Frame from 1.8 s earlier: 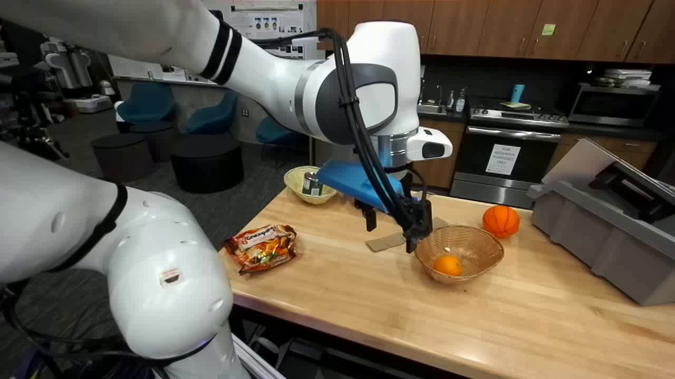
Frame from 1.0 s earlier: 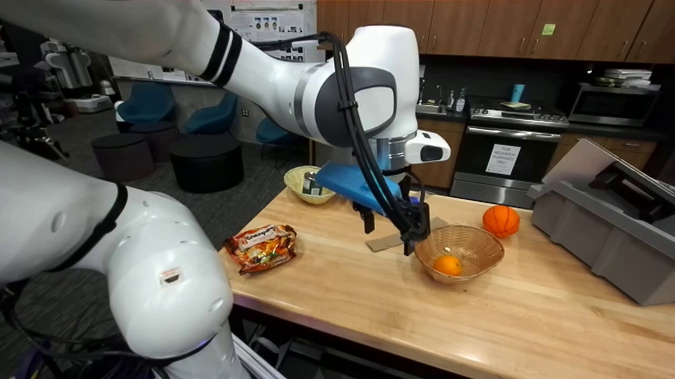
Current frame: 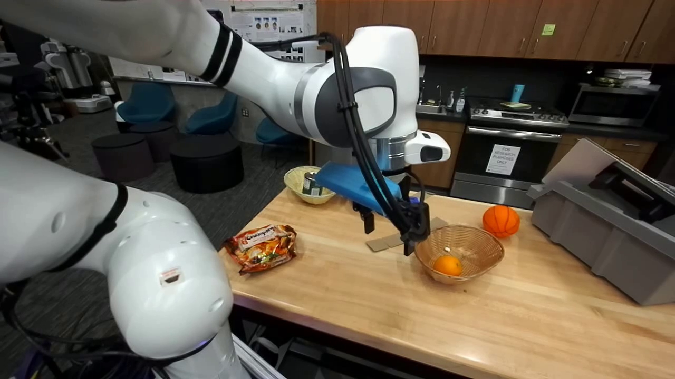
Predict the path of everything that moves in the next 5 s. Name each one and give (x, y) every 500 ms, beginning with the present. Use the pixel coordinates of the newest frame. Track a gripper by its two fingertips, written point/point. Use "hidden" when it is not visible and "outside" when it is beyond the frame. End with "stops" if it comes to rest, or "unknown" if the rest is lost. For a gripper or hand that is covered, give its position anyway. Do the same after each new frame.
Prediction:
gripper: (408, 254)/(372, 234) (408, 254)/(372, 234) (408, 254)/(372, 234) (408, 254)/(372, 234) (409, 252)/(373, 233) (414, 246)/(374, 230) (413, 236)/(371, 226) (405, 221)/(363, 217) (398, 207)/(357, 210) (393, 197)/(354, 204) (396, 191)/(358, 199)

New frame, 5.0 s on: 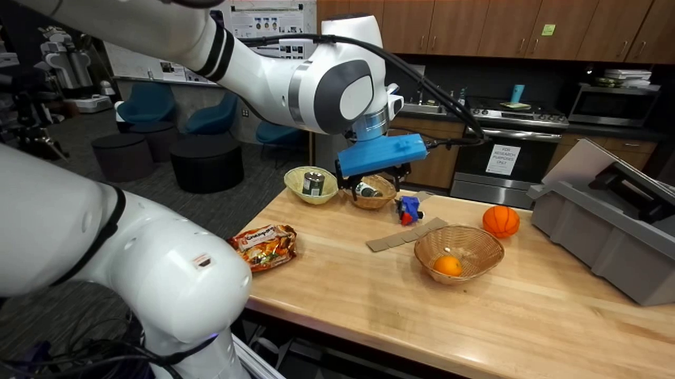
gripper: (396, 191)/(358, 199) (389, 191)/(353, 199) (388, 181)/(353, 190) (388, 165)/(356, 174) (402, 171)/(370, 178) (418, 187)/(385, 191) (415, 183)/(383, 188) (412, 190)/(381, 195) (413, 198)/(382, 202) (425, 188)/(394, 193) (440, 192)/(409, 198)

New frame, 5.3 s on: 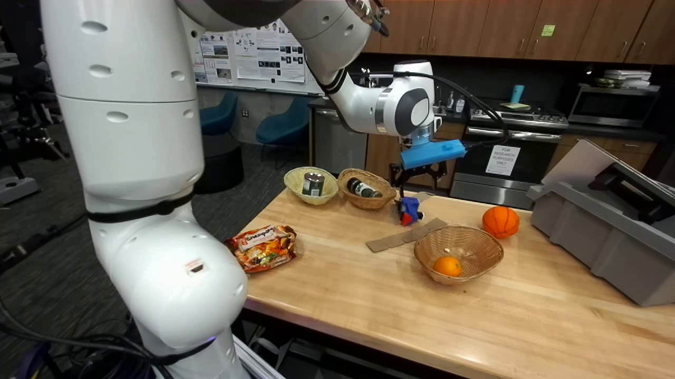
blue and red toy truck: (409, 211) (409, 211) (409, 211) (409, 211) (409, 211) (409, 211) (409, 211) (412, 211) (417, 211) (422, 212) (426, 213)
gripper: (433, 189)/(403, 196) (425, 186)/(396, 193) (420, 192)/(391, 197) (414, 198)/(386, 203) (421, 201)/(392, 206) (422, 201)/(394, 205) (421, 203)/(393, 207) (422, 209)/(394, 213) (422, 211)/(404, 213) (431, 210)/(415, 212) (432, 212)/(416, 213)

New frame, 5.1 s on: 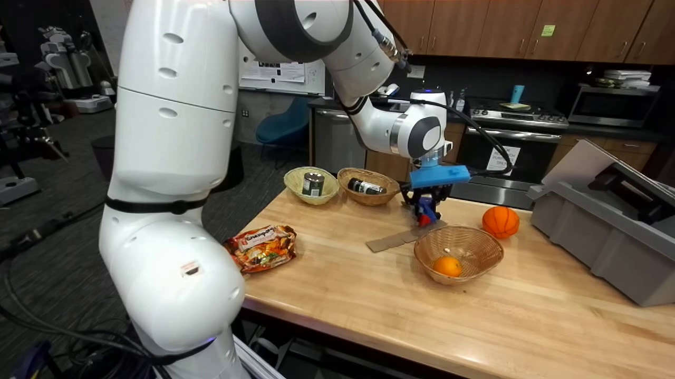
blue and red toy truck: (426, 213) (428, 214) (421, 219) (414, 219) (402, 221) (381, 233) (369, 242) (367, 245) (368, 247) (371, 249) (373, 249)
gripper: (432, 212)/(416, 214) (434, 214)/(418, 215) (427, 219)/(411, 220) (421, 221)/(404, 221) (412, 223)/(394, 222) (394, 232)/(375, 230) (370, 252)/(352, 249) (376, 248)/(358, 245) (378, 249)/(360, 246) (382, 248)/(356, 244) (386, 245)/(353, 240)

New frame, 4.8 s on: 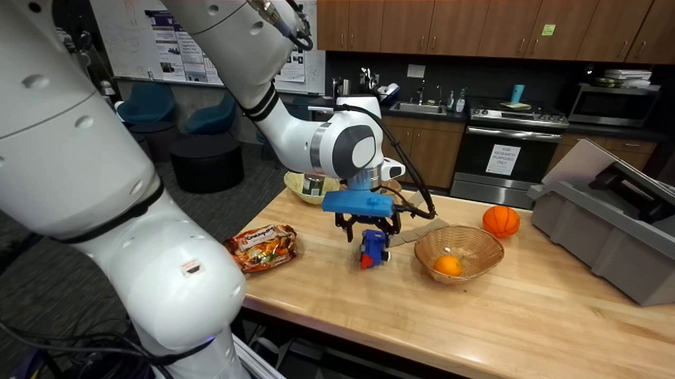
gripper: (386, 246)/(352, 241) (389, 240)/(354, 236) (393, 230)/(358, 229) (393, 230)/(358, 229) (394, 228)/(359, 226) (403, 204)/(368, 205) (397, 182)/(365, 187) (395, 168)/(365, 175) (400, 163)/(372, 171) (402, 159)/(378, 170) (393, 152)/(373, 165)

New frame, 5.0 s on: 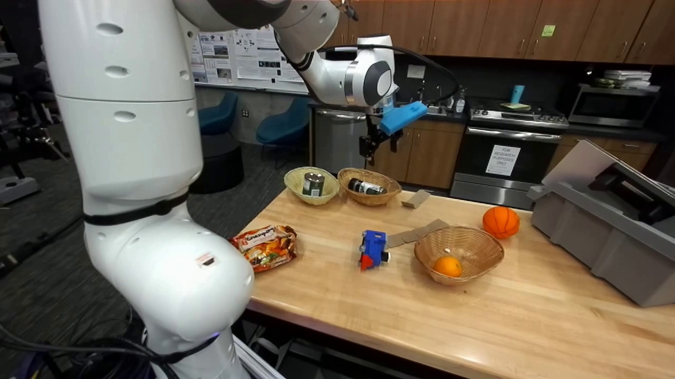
gripper: (393, 152)/(373, 165) (391, 151)/(371, 163) (385, 158)/(363, 170) (377, 166)/(356, 180) (379, 164)/(360, 178) (385, 156)/(366, 171) (387, 170)/(368, 183) (387, 177)/(368, 189) (383, 179)/(364, 191) (382, 183)/(364, 194) (382, 187)/(369, 195)

